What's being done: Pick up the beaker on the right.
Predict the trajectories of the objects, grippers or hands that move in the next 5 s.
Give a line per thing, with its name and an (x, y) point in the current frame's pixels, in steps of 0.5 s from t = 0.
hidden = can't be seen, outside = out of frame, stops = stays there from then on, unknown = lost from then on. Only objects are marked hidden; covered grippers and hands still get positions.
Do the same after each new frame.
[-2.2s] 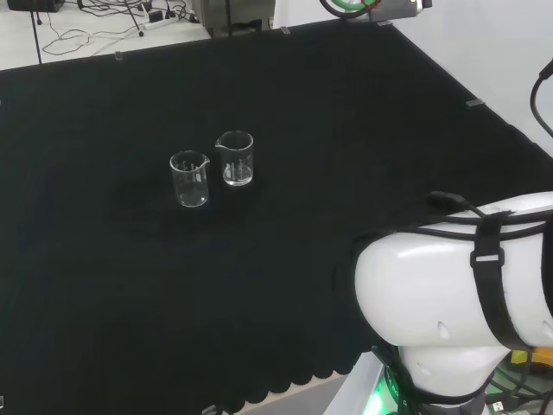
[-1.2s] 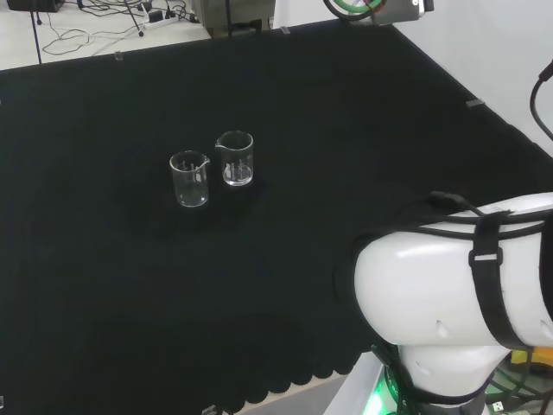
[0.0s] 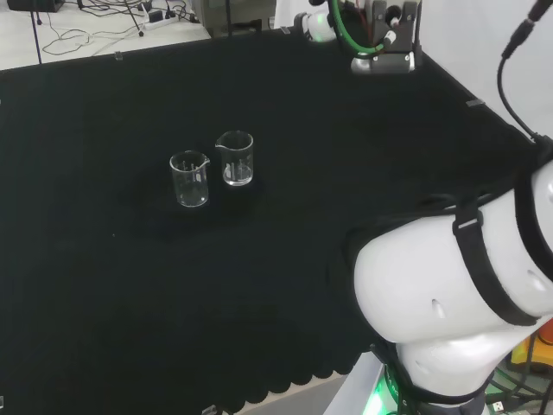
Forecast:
robot's hand: (311, 11) (300, 51) (290, 81) (279, 92) (270, 114) (263, 123) (257, 130) (250, 136) (246, 141) (240, 141) (237, 145)

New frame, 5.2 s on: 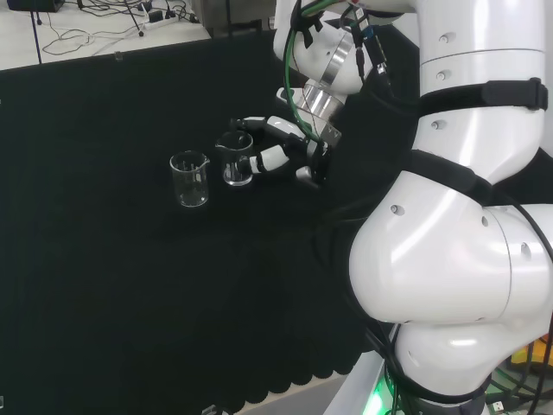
clear glass beaker: (236, 158) (236, 158) (236, 158) (236, 158) (236, 158) (236, 158) (236, 158) (235, 158) (236, 157) (240, 148) (248, 130)
robot's hand: (234, 146) (233, 143) (229, 144) (228, 145) (228, 144) (227, 146) (223, 147) (222, 147) (221, 155) (224, 146) (235, 127)

